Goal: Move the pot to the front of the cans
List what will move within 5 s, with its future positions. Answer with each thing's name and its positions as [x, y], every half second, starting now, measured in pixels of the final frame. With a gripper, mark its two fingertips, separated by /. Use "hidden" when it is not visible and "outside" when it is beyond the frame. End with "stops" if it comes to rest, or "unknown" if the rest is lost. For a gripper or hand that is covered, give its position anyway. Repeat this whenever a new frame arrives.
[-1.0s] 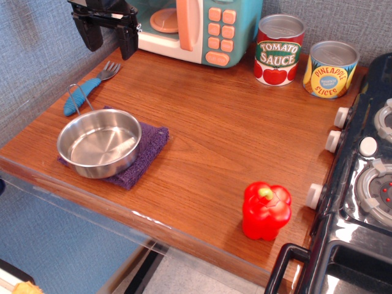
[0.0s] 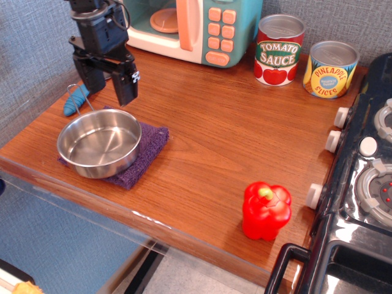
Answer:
small steel pot with wire handle: [99, 142] [99, 142] [99, 142] [99, 142] [95, 141] [130, 97] [192, 70] [226, 96] [241, 113] [252, 117] [251, 119]
black robot gripper: [96, 90]/[126, 104] [95, 119]/[123, 141] [102, 148]/[127, 171] [110, 159]/[128, 177] [117, 162]/[123, 169] [147, 110]/[154, 114] [209, 84]/[217, 87] [244, 110]/[251, 114] [259, 127]/[266, 130] [248, 107]/[269, 117] [195, 47]/[229, 64]

